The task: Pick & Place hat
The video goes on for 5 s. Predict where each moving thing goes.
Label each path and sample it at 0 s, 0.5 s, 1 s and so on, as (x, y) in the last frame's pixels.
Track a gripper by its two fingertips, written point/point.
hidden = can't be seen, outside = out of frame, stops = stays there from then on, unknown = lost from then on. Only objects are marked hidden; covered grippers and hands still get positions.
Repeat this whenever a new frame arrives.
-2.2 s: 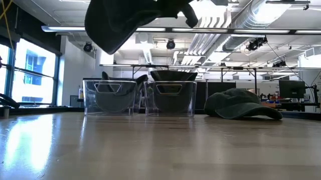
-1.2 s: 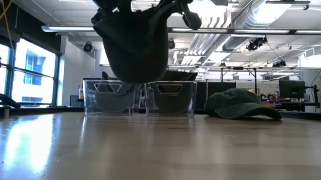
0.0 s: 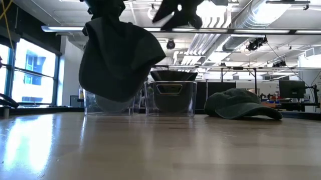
gray baseball cap: (119, 57) (120, 44) (131, 42) (146, 58) (139, 48) (140, 41) (116, 69) (95, 95) (98, 104) (109, 104) (101, 106)
robot's left gripper: (122, 37)/(122, 37) (127, 20)/(127, 20) (123, 20)/(125, 16) (106, 50)/(115, 40) (96, 55)/(107, 50) (116, 32)/(117, 31) (92, 45)/(92, 45) (66, 82)/(66, 82) (73, 89)/(78, 84) (63, 69)/(68, 62) (51, 59)/(54, 51)
robot's right gripper: (154, 21)/(161, 28) (152, 43)/(158, 50) (157, 28)/(158, 28) (160, 29)/(160, 29) (151, 17)/(151, 17) outside (150, 31)/(150, 32) (142, 74)/(143, 75) (142, 74)/(149, 82) (129, 63)/(132, 73) (89, 111)/(90, 111)

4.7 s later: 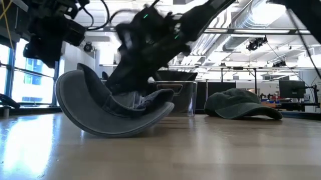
gray baseball cap: (111, 104) (95, 107) (101, 109) (114, 110) (116, 110) (147, 81) (185, 45) (223, 9) (226, 9) (227, 9) (223, 6)
robot's left gripper: (52, 66)/(57, 59) (51, 56)/(54, 48) (88, 87)/(92, 82) (87, 82)/(90, 78) (41, 69)/(44, 59) (51, 101)/(63, 83) (106, 102)/(108, 100) outside outside outside outside
robot's right gripper: (110, 82)/(114, 89) (101, 106)/(102, 107) (140, 106)/(140, 106) (147, 86)/(148, 86) (153, 69)/(161, 76) (195, 60)/(197, 68) (222, 34)/(221, 45) outside/(202, 15) (179, 41)/(181, 50) (225, 14)/(219, 28) (223, 13)/(219, 26)

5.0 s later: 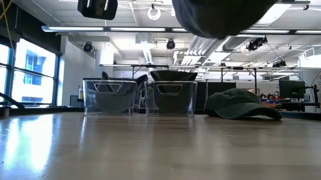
gray baseball cap: (223, 6) (229, 4) (232, 3) (224, 2) (224, 1) (226, 2) (221, 4) (214, 7) (211, 17) (211, 38) (208, 46)
robot's left gripper: outside outside outside outside outside outside outside (164, 4)/(164, 4) outside (147, 6)/outside (171, 15)/outside
robot's right gripper: (223, 13)/(219, 26) (261, 48)/(256, 59) outside (188, 2)/(186, 15) outside outside/(220, 2) outside/(264, 11) outside/(240, 24) (219, 13)/(219, 15) (219, 21)/(219, 22) (205, 9)/(205, 9)

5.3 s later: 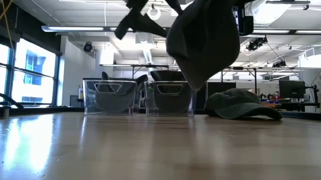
gray baseball cap: (203, 40) (201, 36) (203, 39) (198, 37) (193, 31) (178, 33) (148, 46) (117, 58) (113, 73) (115, 81) (116, 86)
robot's left gripper: (170, 35)/(185, 18) (174, 18)/outside (183, 40)/(200, 27) (165, 37)/(182, 31) (150, 46)/(163, 43) (147, 12)/(147, 12) (109, 18)/(109, 18) (97, 48)/(97, 48) (104, 68)/(104, 68) (106, 74)/(106, 74) (106, 76)/(107, 76)
robot's right gripper: (203, 3)/(203, 3) (201, 6)/(201, 7) (200, 5)/(200, 5) outside outside outside (139, 7)/(139, 7) (122, 39)/(122, 40) (131, 62)/(131, 62) (134, 71)/(134, 72) (132, 69)/(136, 73)

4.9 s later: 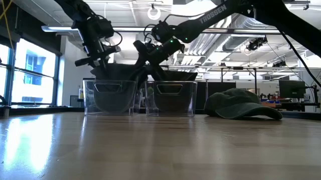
robot's left gripper: (106, 76)/(107, 76) (107, 75)/(108, 75) (108, 71)/(111, 70) (113, 55)/(117, 53) (120, 74)/(121, 74) (118, 67)/(118, 67) (125, 56)/(125, 56) (137, 50)/(137, 50) (141, 46)/(141, 46) (151, 37)/(151, 37) (153, 35)/(153, 35)
robot's right gripper: (133, 70)/(136, 74) (137, 58)/(141, 64) (141, 50)/(146, 56) (153, 41)/(157, 46) (155, 40)/(160, 44) (159, 40)/(163, 45) (191, 38)/(193, 42) (228, 53)/(232, 57) (221, 82)/(226, 86) (220, 87)/(225, 92) (233, 85)/(234, 93)

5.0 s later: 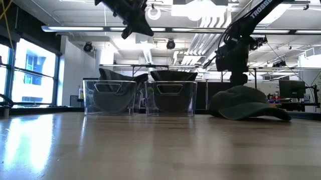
green baseball cap: (247, 104) (260, 104) (265, 105) (269, 106) (213, 63) (199, 35) (197, 12) (205, 6) (200, 1) hidden hidden
robot's left gripper: (153, 35)/(153, 35) (154, 34)/(154, 34) (152, 35)/(152, 35) (152, 36)/(152, 36) (163, 17)/(163, 17) outside (191, 7)/outside outside outside outside outside
robot's right gripper: (233, 85)/(234, 93) (239, 79)/(237, 90) (249, 85)/(245, 94) (257, 88)/(257, 90) (227, 33)/(227, 34) (195, 9)/(195, 9) outside outside outside outside outside

